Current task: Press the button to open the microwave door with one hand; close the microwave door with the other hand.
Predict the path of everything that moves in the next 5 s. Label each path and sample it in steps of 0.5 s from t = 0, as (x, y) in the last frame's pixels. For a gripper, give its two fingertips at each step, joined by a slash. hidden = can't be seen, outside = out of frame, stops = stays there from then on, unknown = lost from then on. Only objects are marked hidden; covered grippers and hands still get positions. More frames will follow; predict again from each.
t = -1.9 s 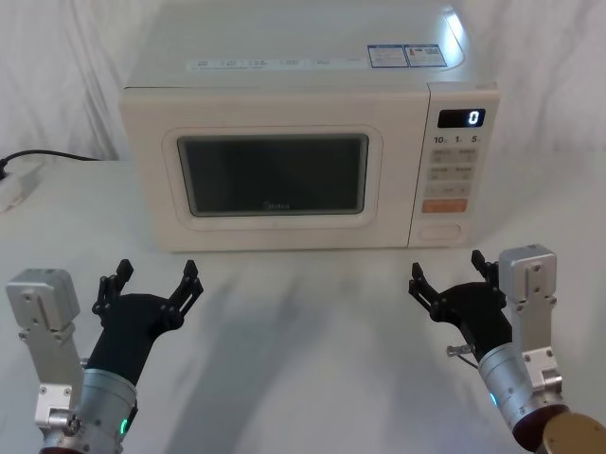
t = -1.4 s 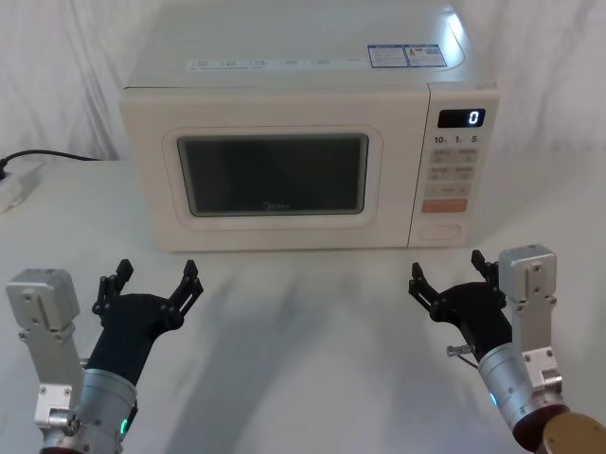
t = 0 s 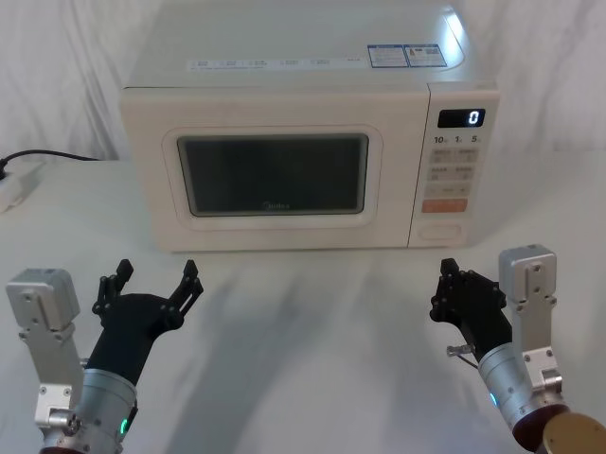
right gripper: (445, 262)/(452, 261) (443, 261)/(450, 260) (442, 249)/(449, 248) (442, 237)/(448, 236) (441, 228)/(448, 227) (442, 228)/(449, 227) (442, 229)/(449, 228) (440, 228)/(447, 227) (439, 228)/(446, 227) stops

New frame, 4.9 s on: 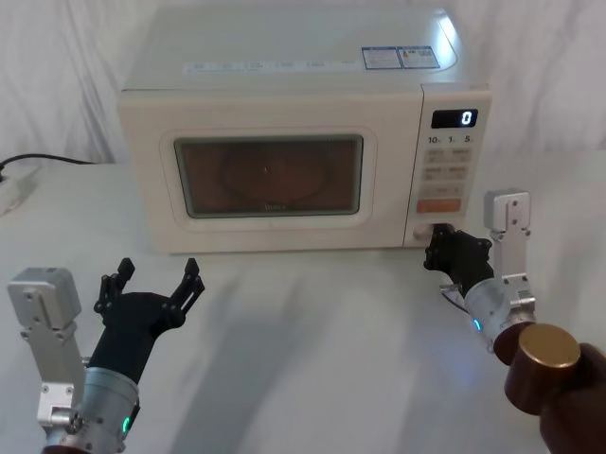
white microwave door: (273, 171) (273, 171) (262, 215) (241, 233) (219, 252) (210, 259) stops
left gripper: (128, 261)/(191, 261) (128, 261)/(191, 261) (127, 263)/(191, 263) (126, 263)/(191, 263) (126, 263)/(190, 263) (126, 263)/(190, 263) (126, 263)/(190, 263) (126, 263)/(190, 263) (129, 263)/(187, 263) (134, 262)/(182, 262) (139, 261)/(177, 262)
right gripper: (437, 225)/(443, 224) (436, 224)/(442, 223) (436, 225)/(442, 224) (443, 229)/(450, 228) (451, 233)/(457, 232) (458, 236)/(465, 235) (466, 239)/(473, 238) (474, 241)/(481, 240) stops

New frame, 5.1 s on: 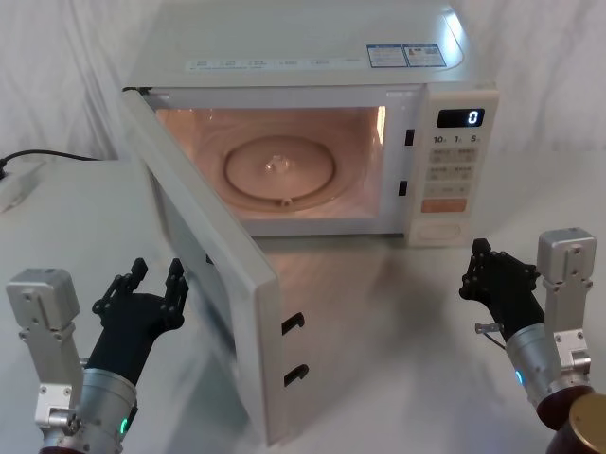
white microwave door: (210, 259) (210, 259) (210, 259) (210, 259) (210, 259) (210, 259) (223, 251) (243, 236) (257, 221) (266, 206) (273, 194)
left gripper: (140, 261)/(176, 262) (148, 264)/(166, 264) (152, 265)/(160, 265) (152, 252)/(159, 253) (149, 222)/(157, 224) (145, 194)/(153, 196) (176, 186)/(184, 188) (202, 180)/(210, 182) (226, 168)/(234, 170) (251, 155)/(259, 157) (269, 145)/(277, 147)

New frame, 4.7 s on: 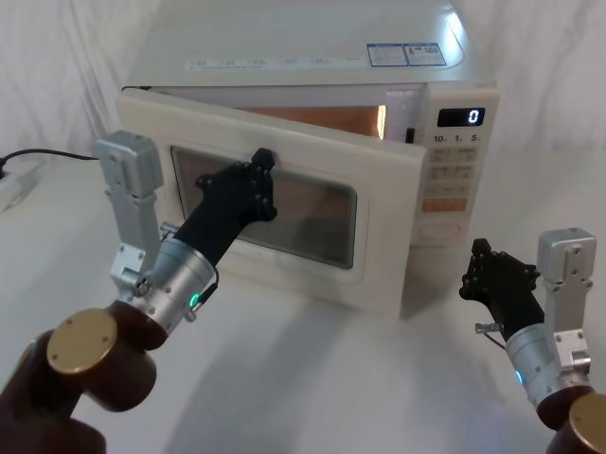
white microwave door: (270, 201) (275, 190) (276, 184) (276, 179) (277, 175) stops
left gripper: (261, 150)/(269, 152) (275, 142)/(282, 144) (276, 137)/(283, 139) (280, 130)/(288, 132) (285, 123)/(293, 125) (288, 117)/(296, 119) (291, 113)/(299, 115) (292, 111)/(299, 113) (292, 117)/(300, 119) (280, 142)/(287, 144) (244, 180)/(252, 182)

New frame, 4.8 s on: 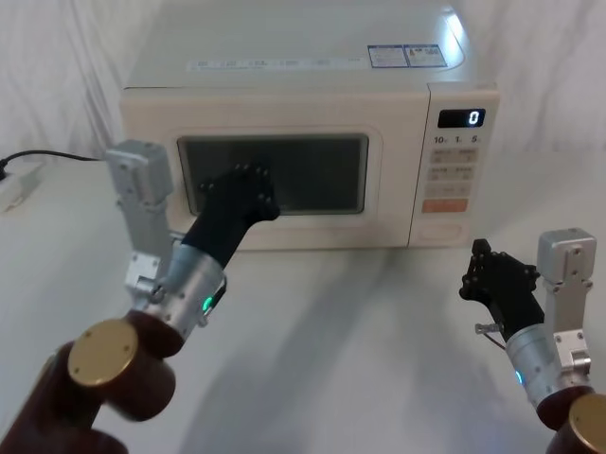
left gripper: (259, 166)/(266, 167) (223, 202)/(231, 204) (188, 238)/(196, 239) (175, 251)/(183, 252) (174, 253)/(182, 253) (167, 251)/(191, 251) (158, 249)/(203, 249) (151, 248)/(210, 247) stops
right gripper: (477, 241)/(484, 240) (477, 241)/(484, 240) (477, 241)/(484, 240) (477, 241)/(484, 240) (477, 241)/(484, 240) (468, 241)/(491, 238) (456, 241)/(501, 236) (449, 241)/(508, 233) stops

